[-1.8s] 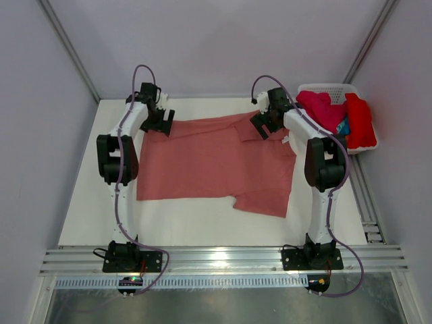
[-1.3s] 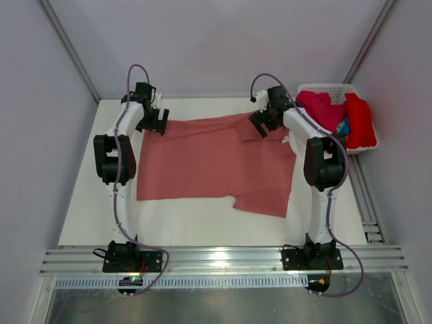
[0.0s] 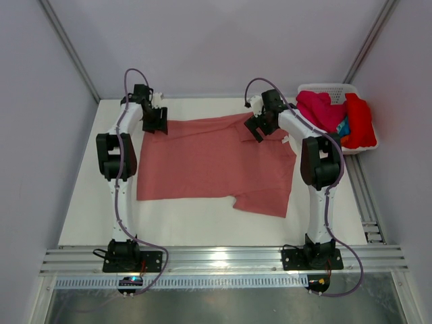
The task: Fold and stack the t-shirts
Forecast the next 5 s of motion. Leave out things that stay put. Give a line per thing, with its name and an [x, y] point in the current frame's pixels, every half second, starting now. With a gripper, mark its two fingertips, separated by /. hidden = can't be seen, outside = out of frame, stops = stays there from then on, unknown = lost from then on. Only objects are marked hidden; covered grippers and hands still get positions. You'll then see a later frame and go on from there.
robot's left gripper: [157, 133]/[168, 133] [155, 134]/[156, 134] [145, 130]/[151, 129] [146, 130]/[158, 128] [156, 134]/[165, 133] [161, 134]/[161, 134] [160, 129]/[160, 129] [153, 124]/[153, 124] [156, 128]/[156, 128] [155, 140]/[168, 136] [152, 152]/[166, 148]

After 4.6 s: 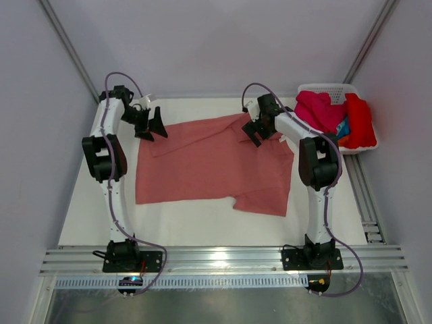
robot's left gripper: [155, 140]/[168, 136] [152, 155]/[166, 151] [150, 153]/[165, 148] [151, 150]/[166, 146] [152, 154]/[166, 150] [154, 152]/[167, 147] [153, 153]/[167, 148] [152, 157]/[166, 153] [149, 148]/[164, 145] [151, 155]/[165, 150] [151, 154]/[165, 149]

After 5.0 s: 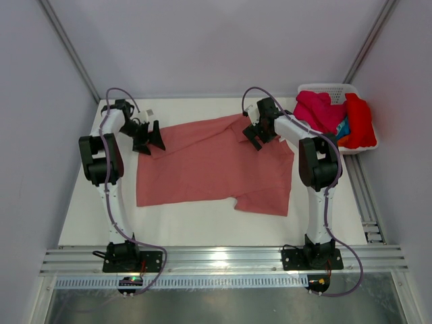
robot's left gripper: [151, 154]/[165, 149] [153, 154]/[166, 149] [160, 151]/[161, 151] [160, 151]/[160, 151] [153, 148]/[153, 148] [153, 148]/[153, 148] [149, 143]/[149, 143] [144, 137]/[144, 137] [144, 139]/[144, 139] stops
robot's right gripper: [257, 148]/[272, 135] [257, 148]/[272, 135] [257, 148]/[272, 135] [258, 147]/[272, 135] [256, 138]/[271, 125] [259, 142]/[275, 130] [261, 141]/[277, 130] [260, 142]/[276, 131] [255, 142]/[271, 131] [242, 141]/[256, 128] [244, 143]/[254, 134]

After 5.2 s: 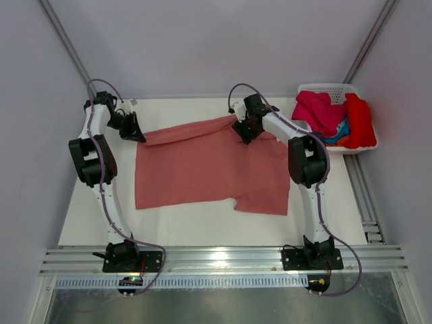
robot's left gripper: [145, 141]/[146, 141] [147, 143]/[147, 143] [146, 142]/[146, 142] [142, 128]/[142, 128] [137, 118]/[137, 118] [137, 123]/[138, 123] [139, 126]/[139, 126] [139, 128]/[140, 128] [140, 128]/[140, 128] [141, 130]/[142, 130] [142, 133]/[142, 133]
robot's right gripper: [245, 142]/[253, 135] [248, 139]/[249, 139] [251, 137]/[251, 137] [256, 122]/[256, 122] [256, 119]/[256, 119] [259, 118]/[259, 118] [258, 128]/[258, 128] [257, 148]/[257, 148] [255, 155]/[265, 144] [261, 125]/[274, 113] [270, 129]/[285, 120]

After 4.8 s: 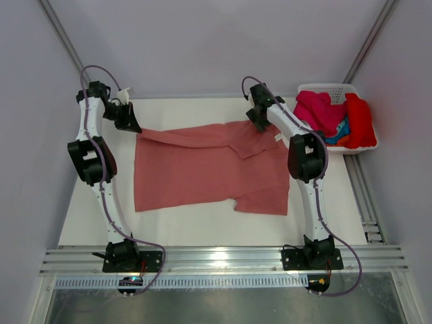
robot's left gripper: [142, 132]/[142, 131] [142, 137]/[142, 137] [145, 140]/[145, 140] [148, 144]/[148, 144] [148, 144]/[148, 144] [142, 143]/[142, 143] [139, 140]/[139, 140] stops
robot's right gripper: [266, 128]/[280, 118] [267, 128]/[281, 121] [256, 130]/[268, 124] [265, 125]/[275, 121] [265, 127]/[265, 126] [279, 120]/[279, 120] [276, 122]/[277, 122] [277, 111]/[277, 111] [277, 108]/[277, 108] [277, 108]/[277, 108] [279, 116]/[279, 115]

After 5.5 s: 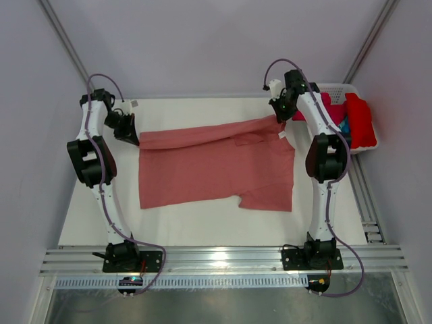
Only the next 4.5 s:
robot's left gripper: [139, 144]/[139, 144] [140, 146]/[140, 146] [142, 146]/[142, 146] [143, 152]/[143, 152] [144, 152]/[144, 152] [144, 153]/[144, 153] [142, 161]/[142, 161] [132, 162]/[150, 160] [131, 150]/[149, 150] [133, 147]/[151, 147]
robot's right gripper: [279, 122]/[279, 122] [279, 129]/[279, 129] [276, 118]/[276, 118] [276, 135]/[276, 135] [279, 132]/[279, 132] [280, 133]/[280, 133] [281, 134]/[281, 134] [282, 134]/[282, 134] [281, 131]/[281, 131] [271, 125]/[280, 118]

